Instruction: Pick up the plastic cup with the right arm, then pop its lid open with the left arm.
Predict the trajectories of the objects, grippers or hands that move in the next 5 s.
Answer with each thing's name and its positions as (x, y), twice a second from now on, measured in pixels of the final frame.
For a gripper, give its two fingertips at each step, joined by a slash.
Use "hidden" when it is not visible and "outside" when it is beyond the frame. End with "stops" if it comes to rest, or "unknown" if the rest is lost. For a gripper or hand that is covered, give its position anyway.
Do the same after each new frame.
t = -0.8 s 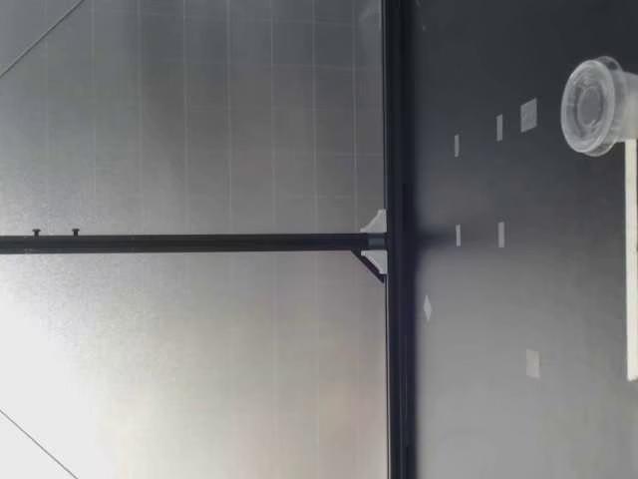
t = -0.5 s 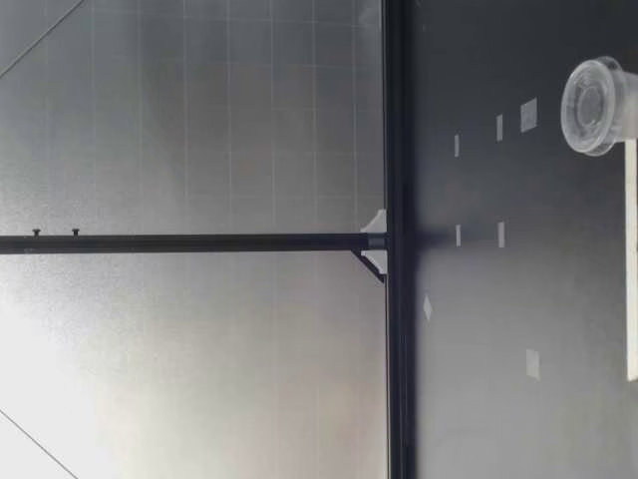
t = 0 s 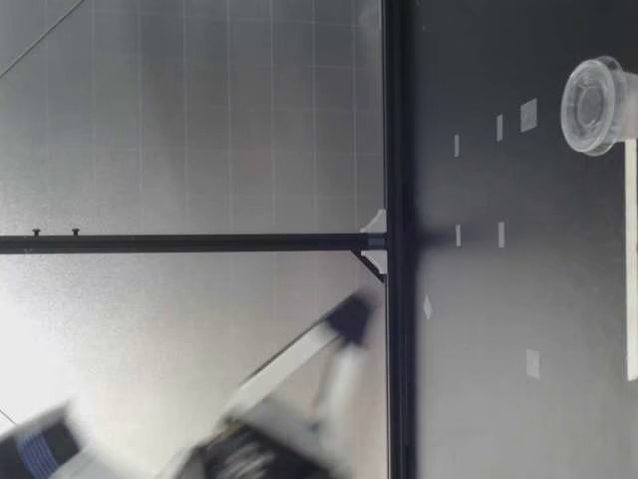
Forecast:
clear plastic cup: (608, 106) (608, 106) (608, 106) (608, 107) (608, 109) (601, 102) (609, 102) (614, 102) (464, 91) (384, 101) (331, 117)
clear plastic lid: (592, 106) (592, 106) (592, 106) (593, 107) (592, 109) (587, 121) (602, 128) (610, 131) (449, 112) (363, 117) (306, 130)
left gripper: (371, 296)/(365, 291) (517, 169)/(509, 164) (546, 146)/(538, 143) (559, 132)/(551, 129) (579, 135)/(571, 132) (606, 141)/(597, 138) (608, 141)/(599, 138) (609, 141)/(600, 138) (442, 181)/(434, 179) (353, 190)/(376, 186) (292, 188)/(356, 182)
right gripper: outside (608, 22)/(636, 12) (601, 45)/(636, 37) (610, 66)/(636, 64) (602, 70)/(636, 72) (596, 76)/(636, 70) (603, 84)/(636, 77) (617, 89)/(636, 83) (487, 75)/(504, 73) (412, 88)/(428, 89) (360, 109)/(375, 112)

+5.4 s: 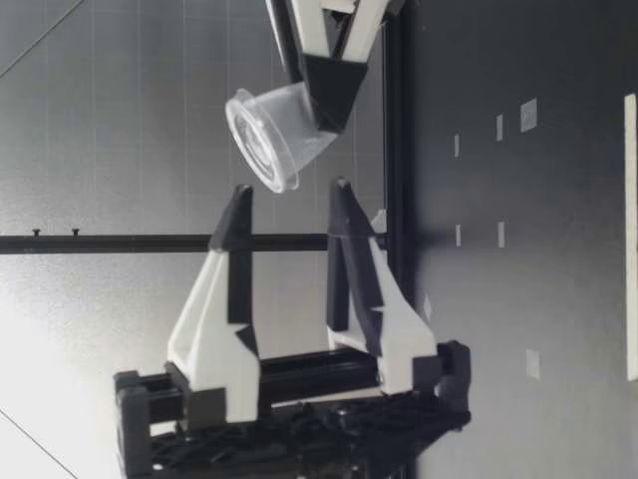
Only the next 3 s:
clear plastic cup: (289, 130) (364, 108) (302, 89) (277, 114) (311, 141) stops
left gripper: (244, 187)/(340, 179) (231, 190)/(321, 184) (288, 216)/(314, 212) (343, 231)/(329, 229) (356, 233)/(341, 232) stops
right gripper: (319, 126)/(332, 131) (404, 105)/(418, 105) (345, 97)/(346, 90) (325, 126)/(321, 115) (358, 148)/(360, 139) (360, 150)/(364, 140) (360, 150)/(365, 141)

